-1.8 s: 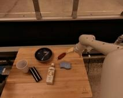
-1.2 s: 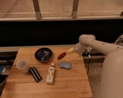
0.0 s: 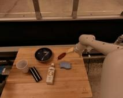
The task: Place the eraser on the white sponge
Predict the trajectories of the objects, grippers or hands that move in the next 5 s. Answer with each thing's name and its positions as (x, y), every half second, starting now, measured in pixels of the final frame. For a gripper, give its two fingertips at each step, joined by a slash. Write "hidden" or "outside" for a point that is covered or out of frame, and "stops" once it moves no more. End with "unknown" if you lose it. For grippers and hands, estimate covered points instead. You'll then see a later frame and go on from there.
black eraser with white stripes: (36, 74) (36, 74) (36, 74) (36, 74) (36, 74) (36, 74) (36, 74) (36, 74) (36, 74) (37, 74) (39, 73)
robot's right gripper: (67, 53)/(78, 56) (67, 53)/(78, 56) (65, 54)/(76, 56) (51, 60)/(63, 58) (47, 62)/(59, 59) (46, 63)/(58, 60) (32, 69)/(43, 62) (27, 74)/(37, 65) (29, 75)/(39, 66) (33, 73)/(39, 69) (35, 72)/(38, 69)

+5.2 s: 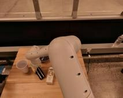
black eraser with white stripes: (40, 73) (43, 63) (50, 51) (61, 48) (64, 50) (64, 52) (64, 56) (65, 60) (65, 63) stops
robot's right gripper: (35, 71)/(38, 69) (39, 61)/(42, 59) (47, 48)/(50, 47) (59, 45)/(63, 45) (61, 45)/(64, 45) (62, 48)/(66, 48) (63, 53)/(67, 53) (65, 58)/(68, 58) (65, 60)/(70, 61) (62, 60)/(71, 62) (61, 60)/(70, 61)

